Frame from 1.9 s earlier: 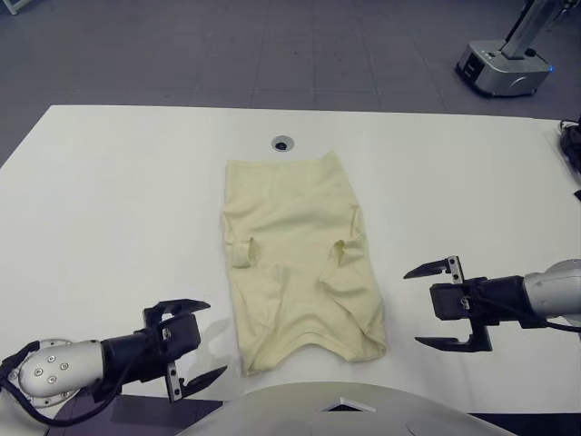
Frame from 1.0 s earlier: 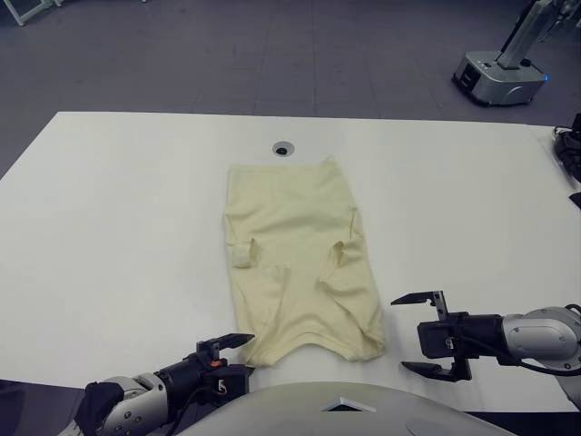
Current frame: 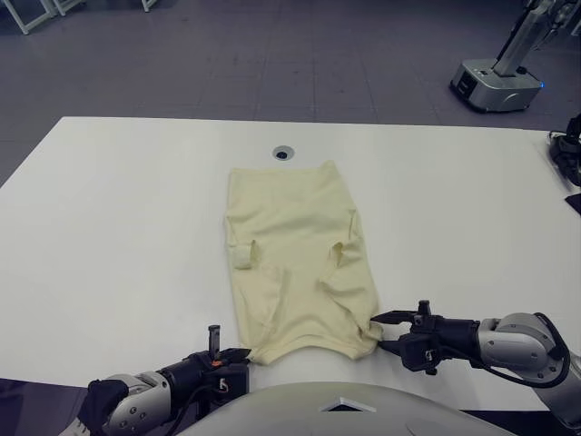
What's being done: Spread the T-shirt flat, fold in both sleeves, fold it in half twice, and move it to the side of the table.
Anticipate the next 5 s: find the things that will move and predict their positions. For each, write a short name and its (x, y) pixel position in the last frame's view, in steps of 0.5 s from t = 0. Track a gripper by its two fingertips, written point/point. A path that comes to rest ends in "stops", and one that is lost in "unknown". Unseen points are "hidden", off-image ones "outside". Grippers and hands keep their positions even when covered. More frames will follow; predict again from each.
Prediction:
pale yellow T-shirt: (298, 263) (299, 274) (300, 285) (301, 295) (299, 261) (296, 237) (294, 233) (293, 229) (292, 227) (292, 232) (292, 239)
left gripper: (251, 350)/(250, 361) (246, 361)/(245, 372) (241, 373)/(241, 384) (235, 384)/(237, 396) (229, 264)/(233, 276) (229, 183)/(235, 192) (240, 173)/(246, 179) (200, 138)/(224, 147) (215, 178)/(232, 218) (220, 157)/(239, 206) (217, 115)/(245, 167)
right gripper: (369, 319)/(377, 343) (378, 335)/(382, 356) (387, 351)/(388, 368) (396, 367)/(393, 381) (377, 253)/(373, 264) (361, 177)/(355, 185) (349, 178)/(344, 185) (357, 150)/(346, 163) (349, 152)/(340, 187) (336, 156)/(327, 198) (323, 158)/(315, 203)

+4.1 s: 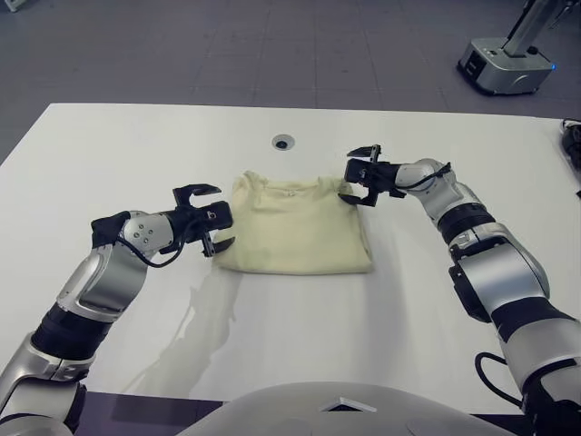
pale yellow T-shirt: (292, 227) (292, 234) (292, 240) (302, 235) (319, 235) (326, 237) (326, 237) (326, 237) (324, 240) (322, 243) (316, 246)
left gripper: (221, 191)/(235, 238) (219, 149)/(240, 199) (217, 107)/(246, 159) (191, 99)/(234, 148) (200, 133)/(243, 181) (239, 225)/(262, 279) (265, 278)/(268, 320) (282, 283)/(279, 303) (282, 291)/(281, 300) (279, 293)/(279, 302) (272, 303)/(273, 311)
right gripper: (347, 154)/(338, 194) (334, 156)/(325, 199) (320, 158)/(312, 204) (328, 161)/(317, 205) (361, 151)/(344, 195) (381, 206)/(371, 260) (378, 274)/(381, 332) (370, 272)/(376, 326) (364, 264)/(369, 304) (370, 277)/(376, 297) (368, 286)/(372, 295)

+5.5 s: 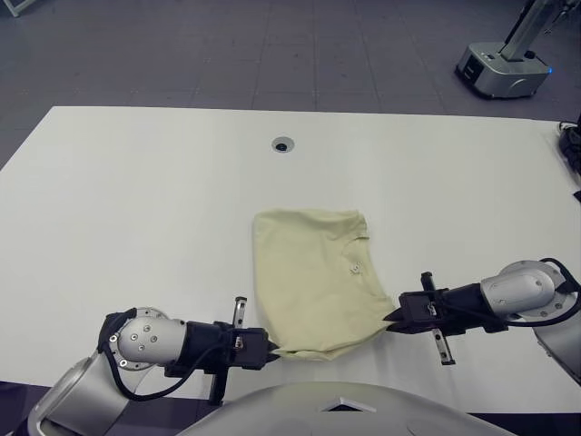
pale yellow T-shirt: (316, 283) (313, 259) (314, 247) (314, 239) (315, 230) (315, 231) (315, 234) (312, 239) (311, 241) (314, 253) (320, 258)
left gripper: (279, 347)/(281, 356) (266, 279)/(271, 290) (255, 227)/(259, 237) (257, 199)/(262, 210) (263, 177)/(269, 201) (277, 192)/(281, 236) (280, 204)/(280, 256) (266, 187)/(272, 239) (268, 172)/(284, 217) (265, 154)/(292, 195) (145, 96)/(220, 109)
right gripper: (383, 319)/(386, 329) (386, 245)/(387, 255) (370, 211)/(368, 223) (358, 195)/(356, 206) (347, 176)/(344, 196) (340, 172)/(336, 211) (344, 180)/(344, 225) (354, 189)/(356, 237) (338, 209)/(340, 256) (336, 232)/(343, 282) (312, 220)/(310, 275)

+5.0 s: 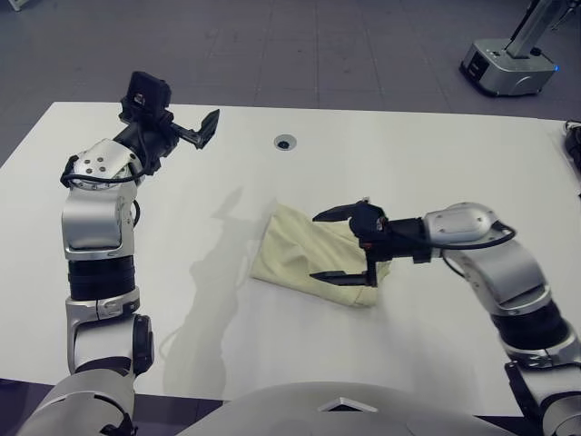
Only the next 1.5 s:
pale yellow T-shirt: (320, 258) (334, 240) (490, 233) (498, 236)
left gripper: (145, 96)/(220, 109) (148, 94)/(225, 105) (158, 145)/(229, 150) (137, 145)/(204, 143)
right gripper: (312, 220)/(310, 275) (329, 220)/(308, 255) (514, 216)/(458, 215) (459, 159)/(399, 159)

